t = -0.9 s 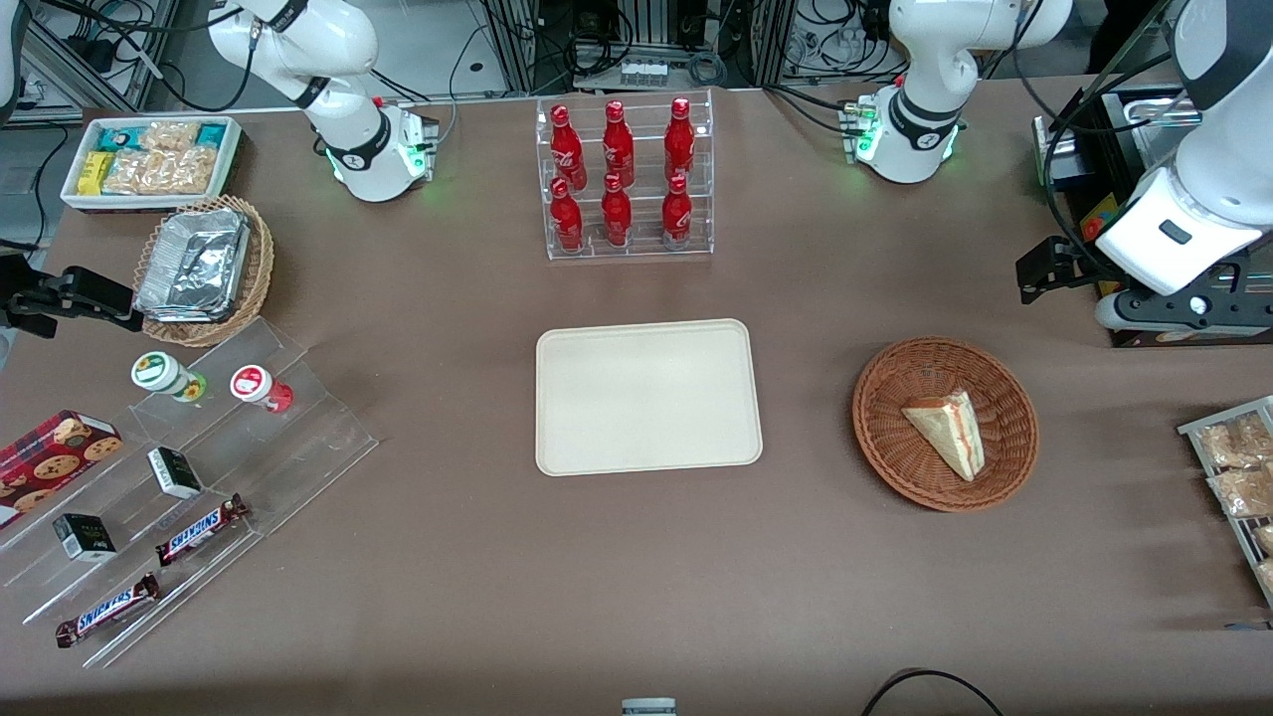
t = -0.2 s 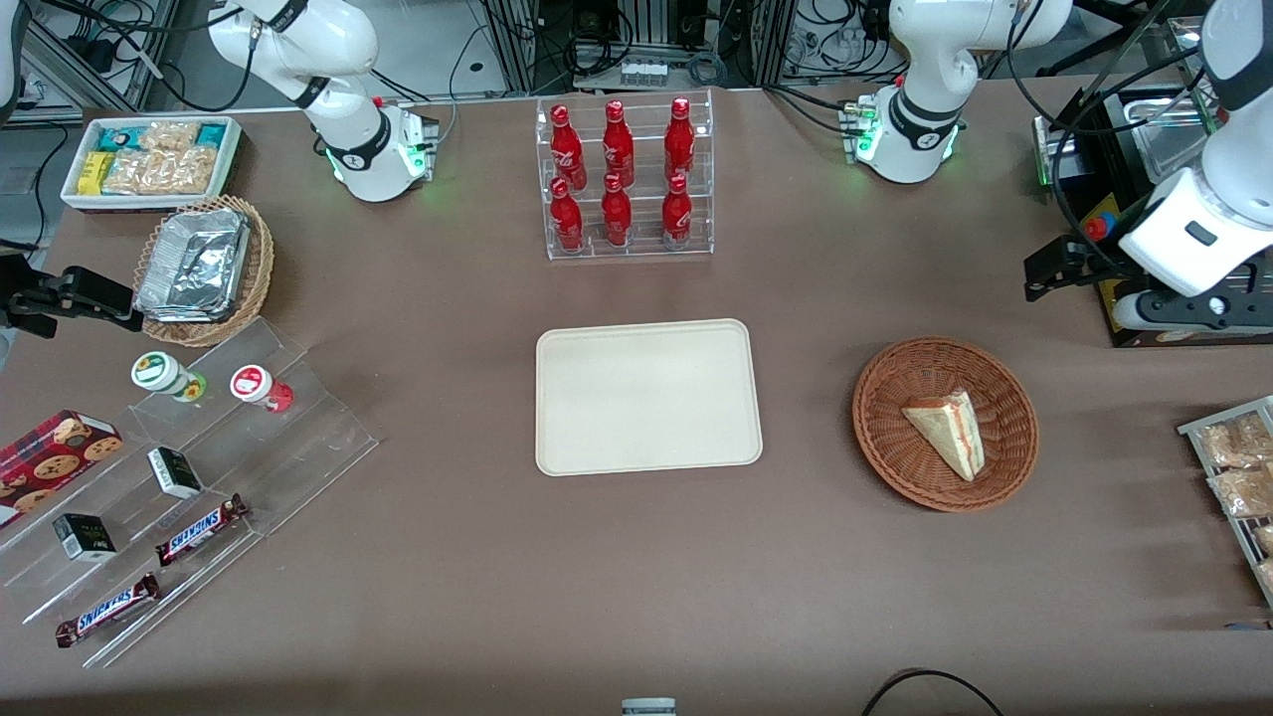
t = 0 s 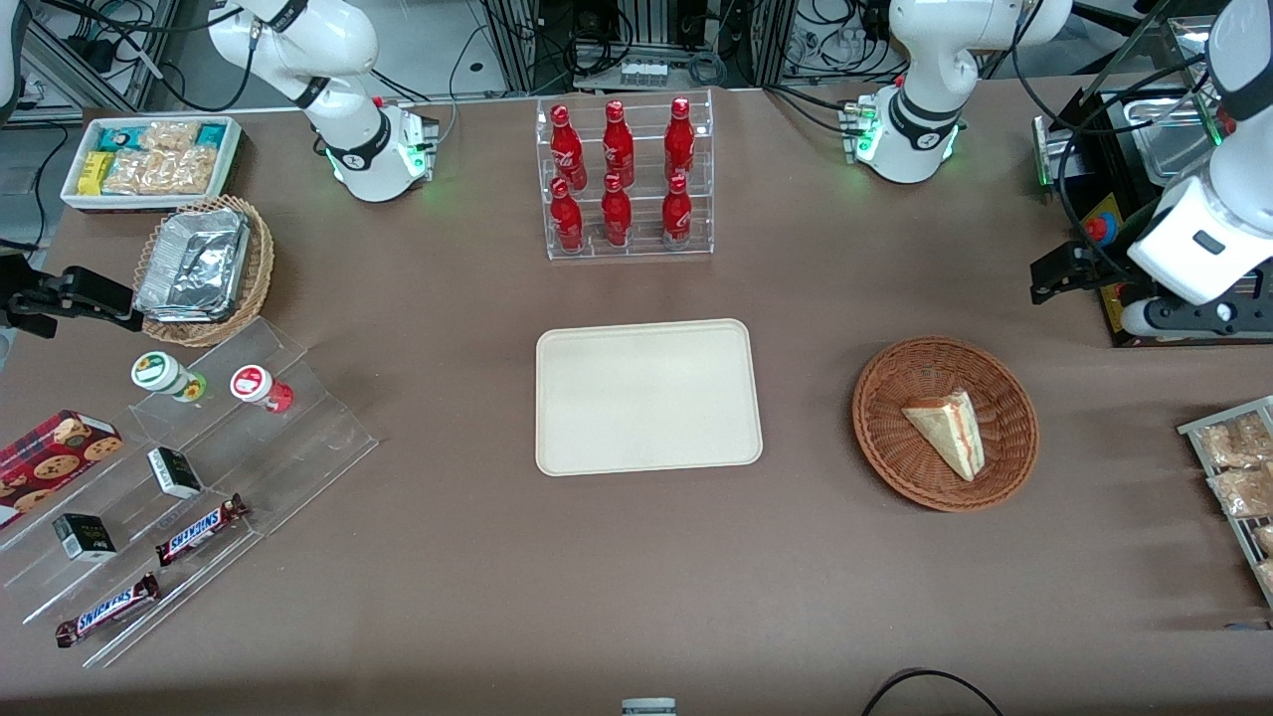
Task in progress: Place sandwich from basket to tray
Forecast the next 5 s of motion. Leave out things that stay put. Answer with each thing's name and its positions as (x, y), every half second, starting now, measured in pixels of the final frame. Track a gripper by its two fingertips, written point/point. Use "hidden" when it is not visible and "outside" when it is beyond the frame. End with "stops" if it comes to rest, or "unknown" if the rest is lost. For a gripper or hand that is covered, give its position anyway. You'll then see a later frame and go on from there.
triangular sandwich: (949, 432) (949, 432) (949, 432) (949, 432) (949, 432) (949, 432) (950, 434) (953, 422) (933, 408) (853, 400) (757, 387)
gripper: (1036, 297)/(1117, 298) (998, 353)/(1067, 345) (969, 391)/(1027, 373) (948, 421)/(1001, 400) (937, 421)/(987, 400) (926, 423)/(973, 403) (937, 423)/(962, 412) (957, 404)/(968, 401) (940, 384)/(952, 381) (851, 357)/(864, 356) (754, 343)/(766, 343)

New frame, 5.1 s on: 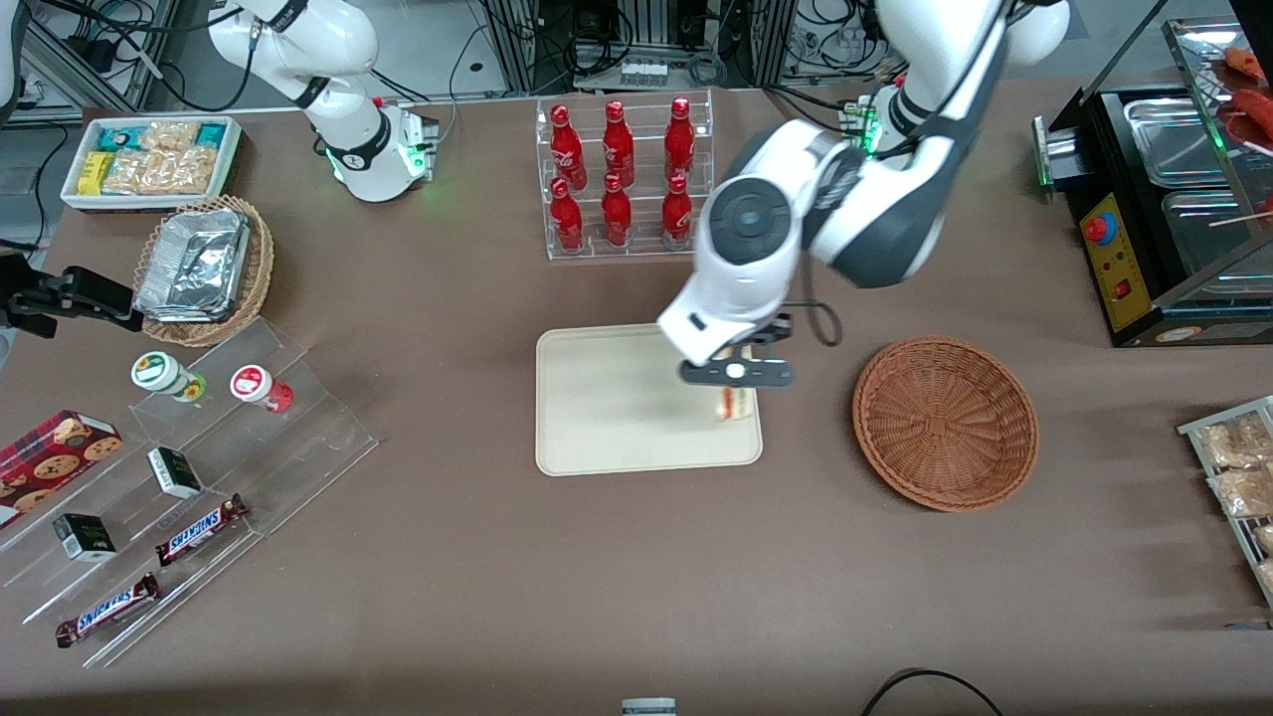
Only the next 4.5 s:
triangular sandwich: (730, 384) (662, 387) (646, 393) stops
gripper: (725, 345)/(736, 345) (653, 353)/(663, 353) (641, 371)/(650, 372) (639, 377)/(649, 377) (636, 375)/(651, 375) (613, 378)/(665, 379) (677, 387)/(742, 379) (786, 378)/(855, 359) (904, 360)/(978, 345) (989, 334)/(1066, 327)

